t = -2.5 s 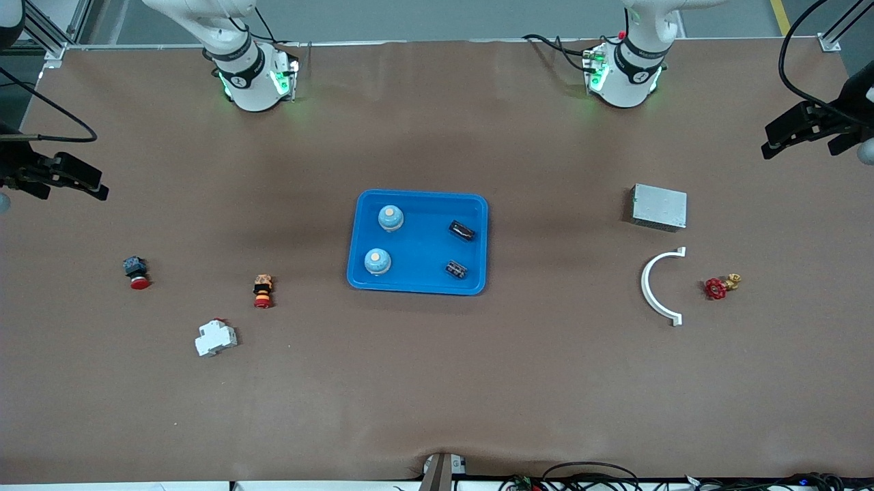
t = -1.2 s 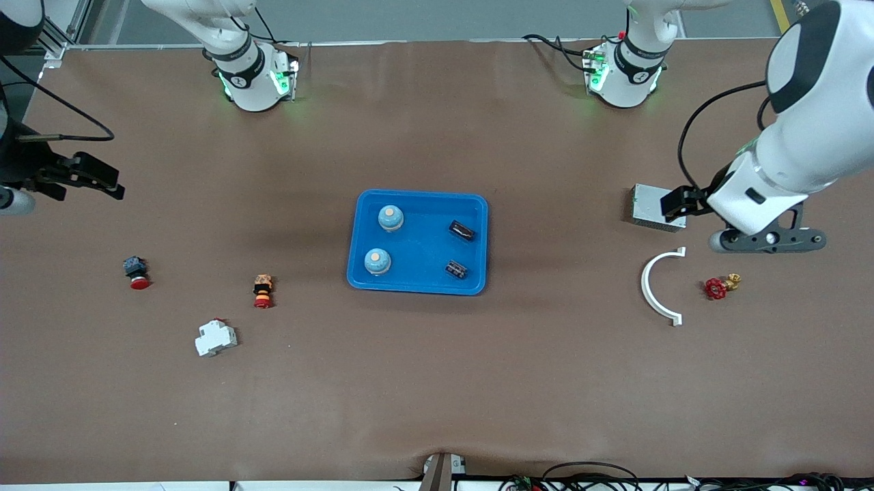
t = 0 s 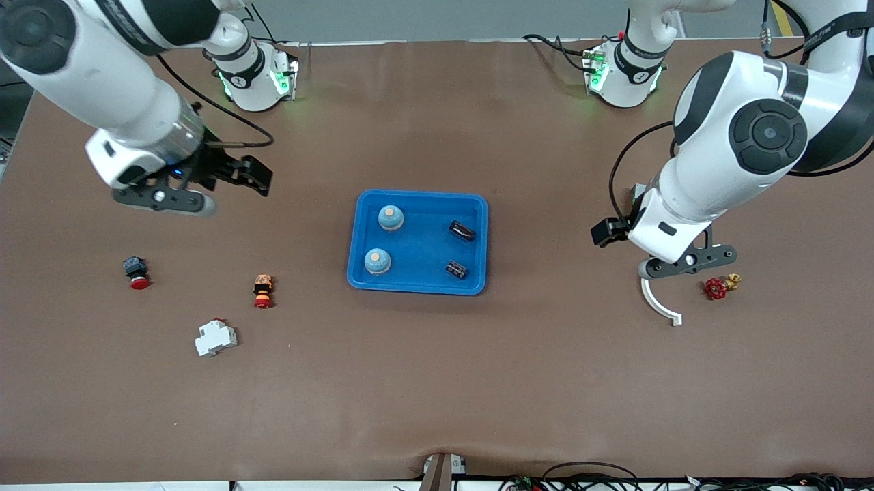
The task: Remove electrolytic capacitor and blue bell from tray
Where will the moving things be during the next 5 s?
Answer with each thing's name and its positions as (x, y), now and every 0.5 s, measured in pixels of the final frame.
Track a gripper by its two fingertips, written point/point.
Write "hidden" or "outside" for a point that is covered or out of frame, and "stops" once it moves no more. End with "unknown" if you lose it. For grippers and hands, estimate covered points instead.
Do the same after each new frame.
robot's left gripper: (602, 243)/(650, 234) (556, 259)/(597, 242) (498, 259)/(530, 235) (477, 253)/(504, 228) (465, 256)/(483, 226) (461, 251)/(474, 221) (459, 238)/(466, 220) (463, 246)/(467, 235) (532, 265)/(536, 252) (586, 263)/(589, 250) (603, 266)/(606, 255)
robot's right gripper: (216, 185)/(265, 190) (269, 213)/(316, 214) (314, 229)/(356, 228) (325, 241)/(365, 240) (356, 234)/(394, 235) (360, 233)/(396, 235) (367, 223)/(401, 224) (372, 218)/(406, 218) stops

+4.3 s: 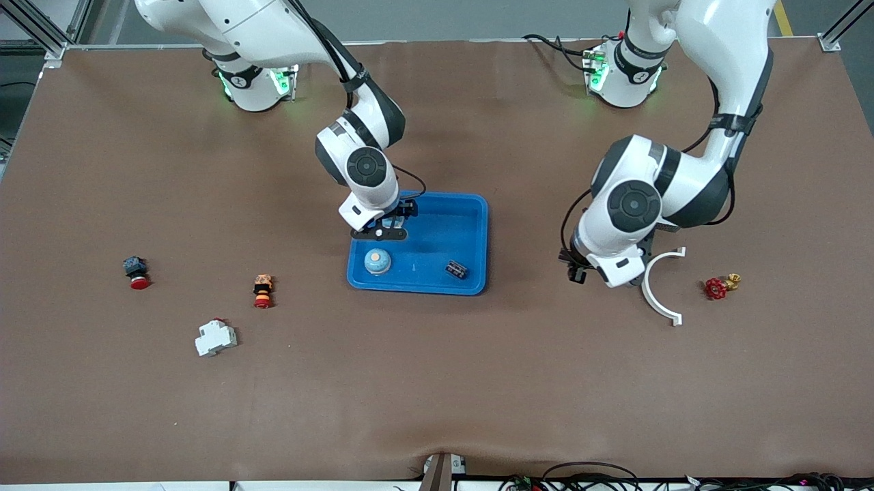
light blue bell: hidden hidden hidden hidden hidden hidden (181, 275) (163, 305) (178, 295) (189, 277) (194, 262)
robot's left gripper: (572, 266)/(576, 253) (597, 266)/(600, 254) (610, 269)/(613, 258) (608, 287)/(616, 255) (559, 292)/(564, 257) (484, 294)/(489, 265) (451, 281)/(457, 263) (447, 275)/(454, 260) (453, 278)/(457, 267) (496, 290)/(500, 277) (583, 298)/(588, 284)
robot's right gripper: (371, 215)/(405, 215) (371, 216)/(405, 216) (374, 216)/(406, 217) (380, 218)/(403, 218) (357, 218)/(382, 217) (244, 243)/(272, 234) (160, 278)/(186, 262) (149, 315)/(171, 297) (175, 305)/(195, 289) (175, 280)/(196, 265) (185, 264)/(205, 250)

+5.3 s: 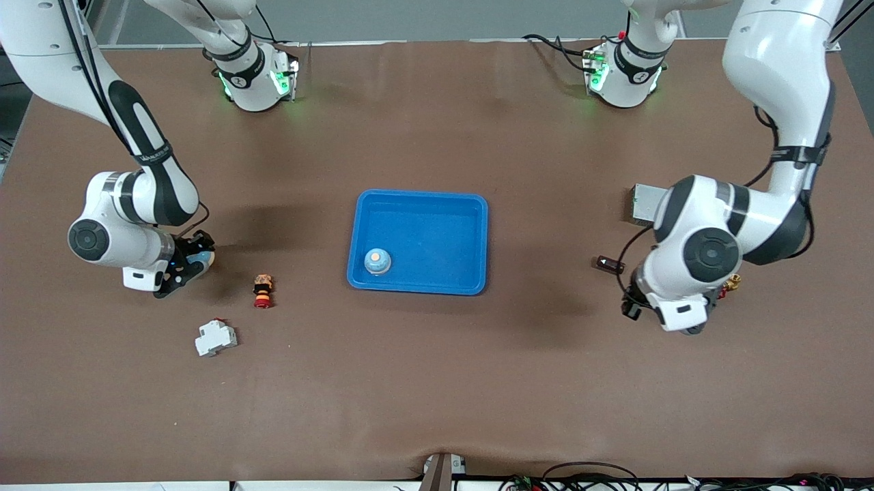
robot's left gripper: (628, 300)/(634, 287) (682, 296)/(691, 285) (686, 295)/(693, 285) (679, 290)/(688, 279) (685, 302)/(709, 276) (688, 307)/(722, 281) (711, 298)/(755, 279) (714, 290)/(762, 275) (727, 262)/(778, 245) (745, 230)/(802, 214) (750, 186)/(810, 172)
robot's right gripper: (190, 262)/(210, 248) (194, 259)/(213, 246) (182, 256)/(212, 237) (226, 237)/(263, 227) (293, 233)/(334, 233) (327, 257)/(366, 256) (351, 261)/(389, 261) (359, 261)/(394, 261) (360, 260)/(395, 260) (363, 262)/(398, 261) (368, 263)/(392, 263)

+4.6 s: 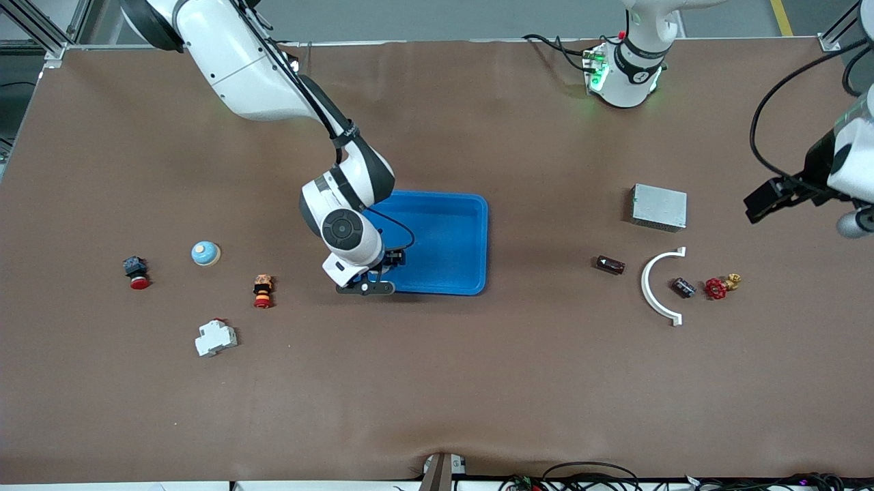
light blue bell: hidden hidden (322, 273) (266, 290) (211, 311) (184, 326) (158, 340) stops
robot's left gripper: (752, 217)/(810, 201) (748, 181)/(808, 167) (726, 176)/(785, 164) (722, 174)/(781, 166) (723, 174)/(781, 168) (727, 170)/(786, 165) (739, 158)/(798, 154) (738, 157)/(797, 154) (749, 153)/(809, 149) (750, 138)/(810, 134) (749, 146)/(808, 142)
robot's right gripper: (365, 262)/(395, 262) (368, 263)/(392, 263) (344, 267)/(371, 263) (243, 299)/(272, 286) (171, 327)/(195, 307) (146, 348)/(167, 325) (147, 351)/(166, 329) (153, 349)/(171, 328) (152, 352)/(171, 329) (152, 349)/(178, 318) (177, 306)/(211, 284)

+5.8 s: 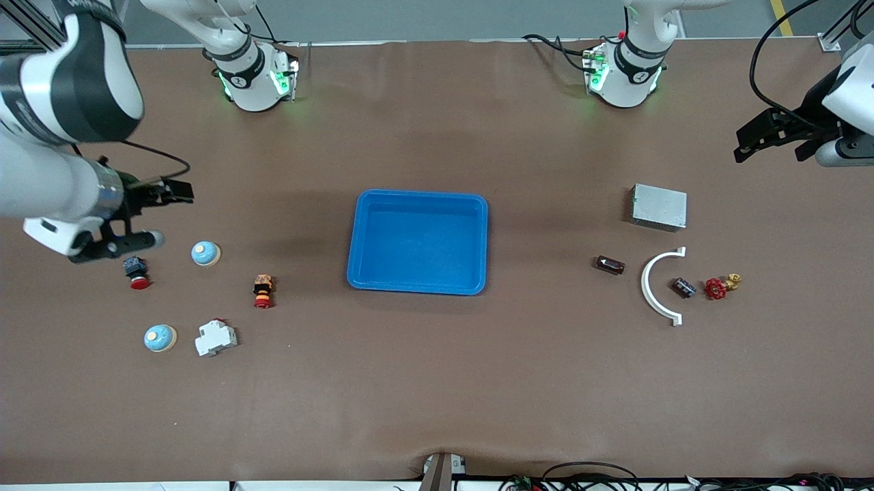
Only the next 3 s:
robot's right gripper: (142, 209)/(190, 199) (110, 189)/(158, 184) (71, 170)/(122, 179) (48, 188)/(106, 187) (47, 205)/(106, 198) (49, 211)/(106, 204) (44, 211)/(102, 204)

